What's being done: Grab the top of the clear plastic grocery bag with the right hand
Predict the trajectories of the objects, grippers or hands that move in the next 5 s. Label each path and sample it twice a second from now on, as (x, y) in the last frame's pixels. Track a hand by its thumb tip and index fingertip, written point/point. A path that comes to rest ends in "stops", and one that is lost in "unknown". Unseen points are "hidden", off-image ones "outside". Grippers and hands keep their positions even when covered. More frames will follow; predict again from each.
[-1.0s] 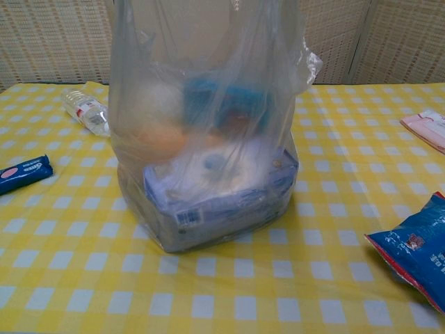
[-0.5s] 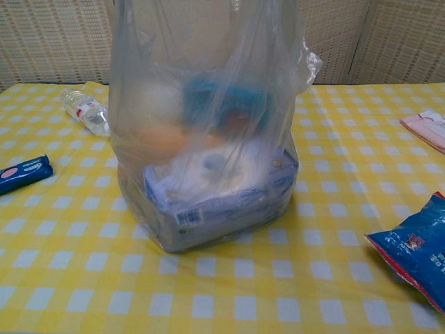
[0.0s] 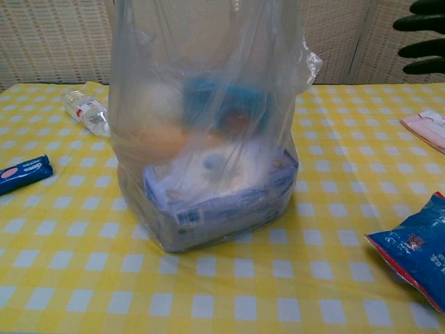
black five-fingered robot hand: (439, 0)/(410, 8) (363, 0)/(334, 0) (337, 0)/(309, 0) (299, 0)/(271, 0) (248, 4)/(218, 0) (193, 9)/(181, 0) (178, 15)/(166, 0) (147, 20)/(138, 0) (100, 15)/(104, 0) (85, 2)/(93, 0) outside

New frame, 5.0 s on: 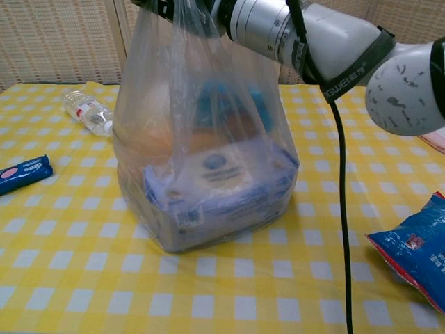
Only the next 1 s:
clear plastic grocery bag with groceries: (204, 127) (204, 118) (191, 75)

